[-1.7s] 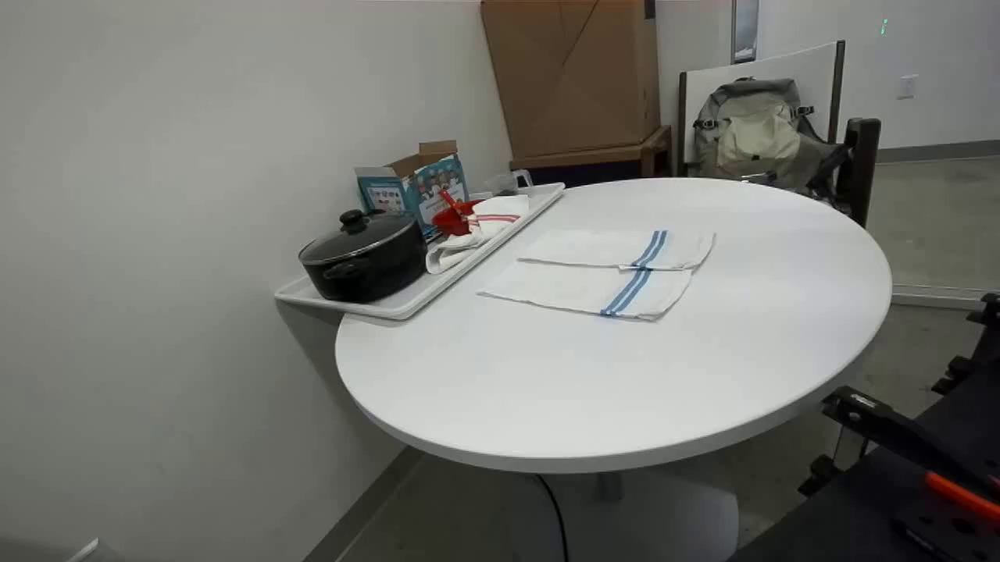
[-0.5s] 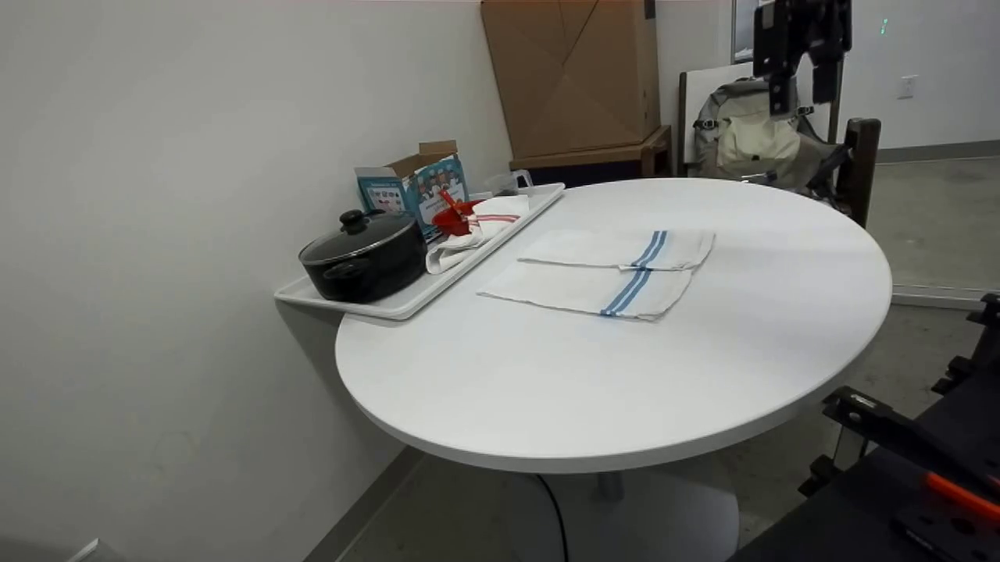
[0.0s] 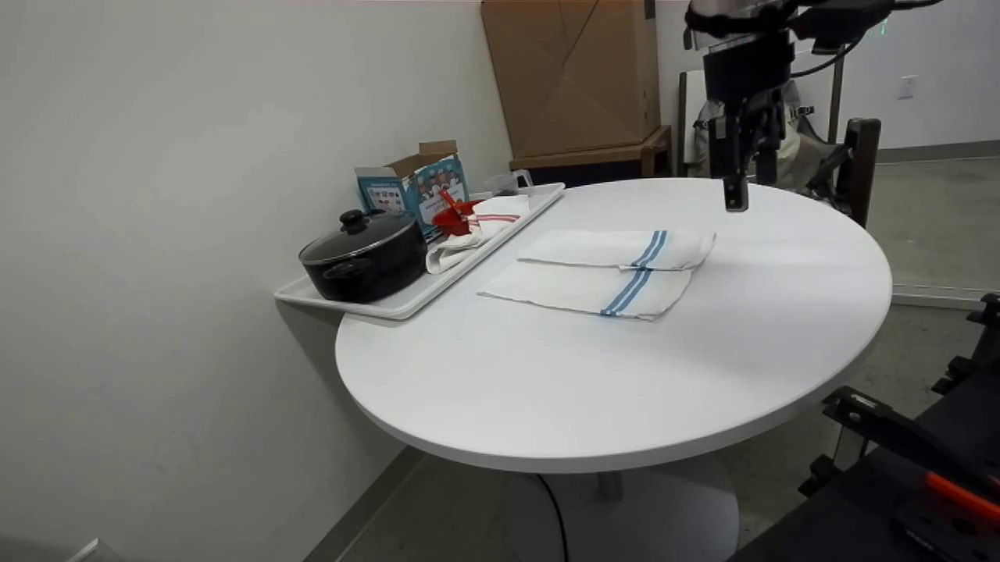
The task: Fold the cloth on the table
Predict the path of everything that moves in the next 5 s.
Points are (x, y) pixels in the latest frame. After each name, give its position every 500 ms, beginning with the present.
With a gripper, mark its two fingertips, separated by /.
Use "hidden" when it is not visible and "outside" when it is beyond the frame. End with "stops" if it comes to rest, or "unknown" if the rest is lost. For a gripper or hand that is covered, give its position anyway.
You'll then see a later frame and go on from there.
white cloth with blue stripes: (605, 272) (605, 272) (605, 272) (605, 272) (604, 271) (604, 271) (603, 269) (609, 261) (631, 253) (638, 235) (642, 215)
gripper: (764, 185)/(737, 212) (706, 222)/(695, 261) (686, 230)/(685, 275) (673, 249)/(675, 295) (659, 277)/(661, 323) (650, 301)/(651, 322) (642, 304)/(642, 308) (636, 265)/(635, 268) (700, 236)/(697, 238) (710, 186)/(706, 187) (678, 163)/(674, 163)

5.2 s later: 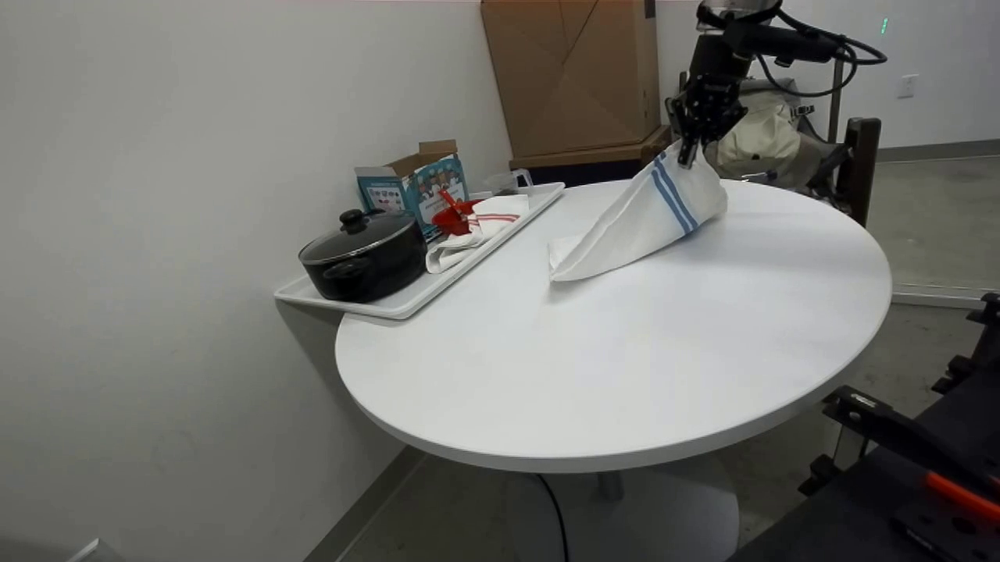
white cloth with blue stripes: (645, 214) (686, 228) (695, 231) (702, 228) (731, 221) (737, 217) (731, 222) stops
gripper: (690, 169)/(686, 169) (764, 180)/(759, 179) (773, 187)/(768, 187) (771, 181)/(766, 181) (824, 167)/(818, 168) (800, 165)/(795, 166) (790, 163)/(759, 168) (788, 140)/(737, 146) (733, 153)/(682, 148) (758, 191)/(700, 174) (829, 230)/(760, 215)

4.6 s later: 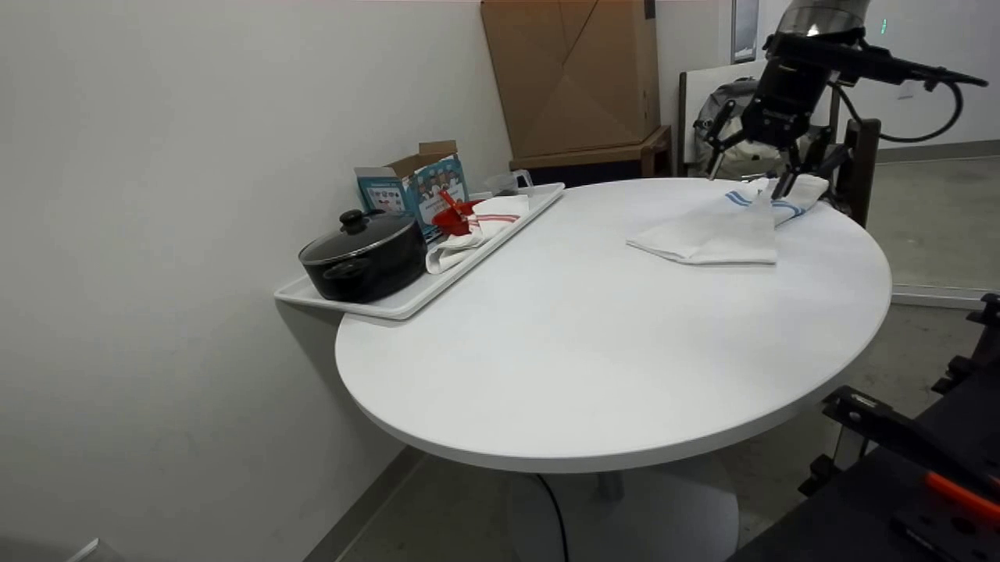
gripper: (776, 201)/(715, 184) (832, 233)/(763, 219) (817, 238)/(750, 228) (806, 255)/(742, 248) (781, 264)/(754, 262) (761, 265)/(758, 264) (742, 244)/(738, 244) (741, 208)/(737, 208) (712, 207)/(708, 206) (687, 200)/(684, 200) (682, 199)/(679, 199)

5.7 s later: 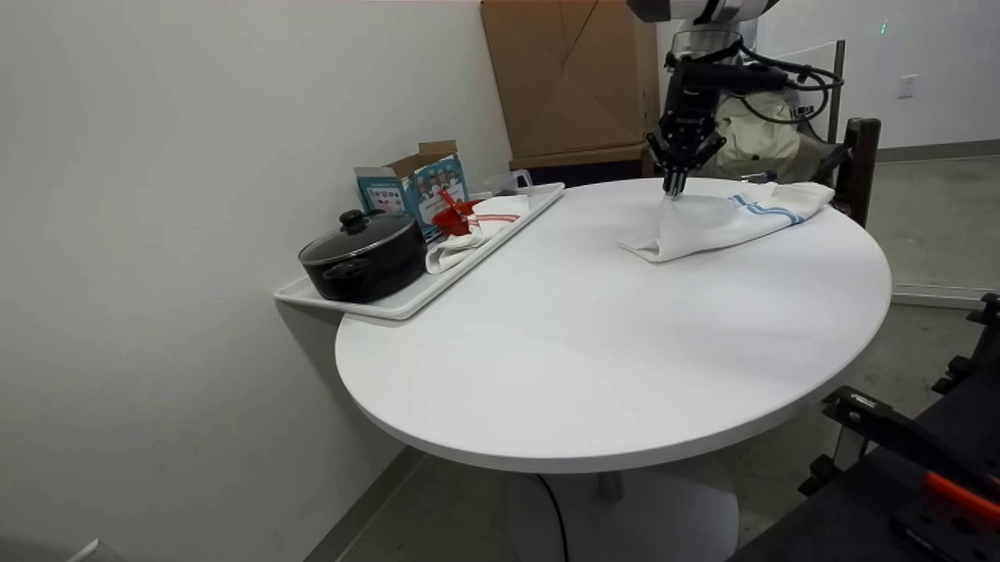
gripper: (676, 196)/(672, 196) (632, 208)/(608, 209) (622, 208)/(578, 208) (670, 198)/(620, 191) (778, 125)/(719, 118) (877, 99)/(808, 102) (904, 73)/(838, 87) (929, 87)/(867, 101) (921, 124)/(862, 131) (860, 149)/(808, 153) (832, 176)/(783, 179)

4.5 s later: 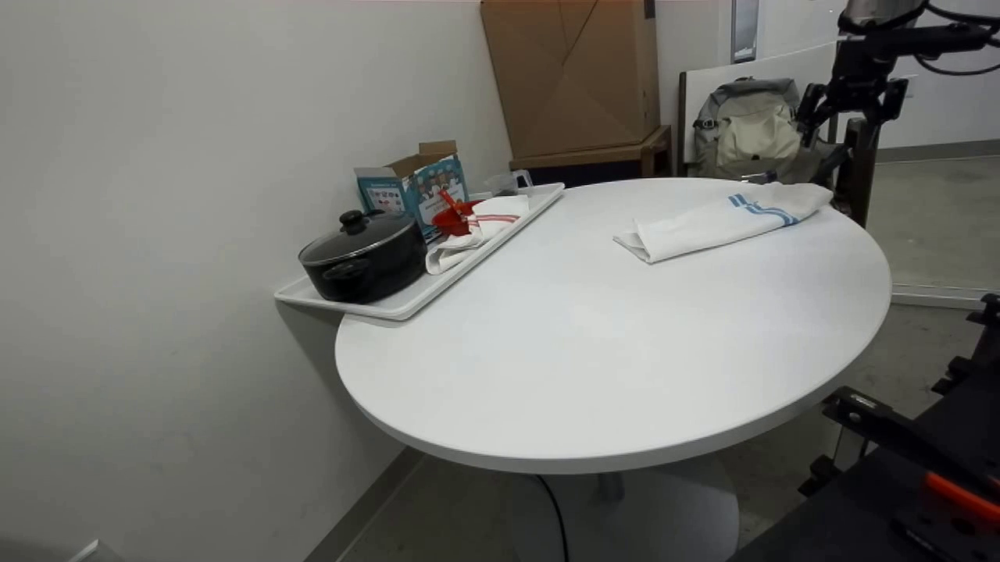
white cloth with blue stripes: (720, 220) (720, 220) (721, 220) (726, 217) (731, 214) (745, 203) (759, 189) (718, 195) (667, 208) (655, 218) (663, 219)
gripper: (863, 147)/(811, 151) (833, 174)/(784, 177) (819, 195)/(776, 198) (803, 200)/(787, 201) (799, 195)/(797, 195) (815, 155)/(813, 155) (808, 118)/(805, 118) (712, 148)/(710, 148) (630, 180)/(627, 181) (619, 199)/(616, 199) (645, 188)/(643, 188)

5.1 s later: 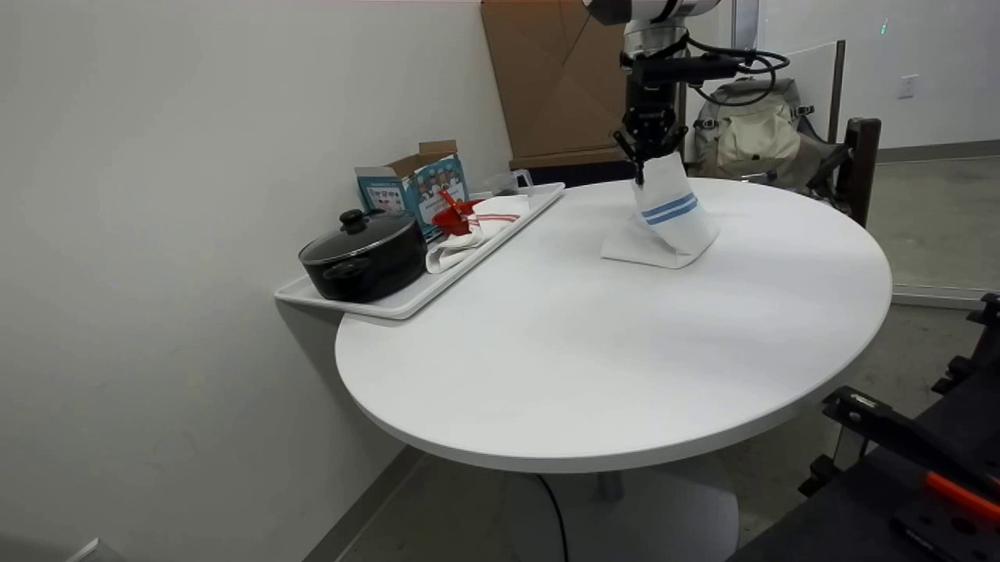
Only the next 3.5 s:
gripper: (647, 187)/(645, 188) (648, 189)/(645, 189) (660, 184)/(633, 187) (611, 161)/(567, 165) (533, 177)/(485, 178) (575, 114)/(517, 100) (709, 10)/(632, 3) outside

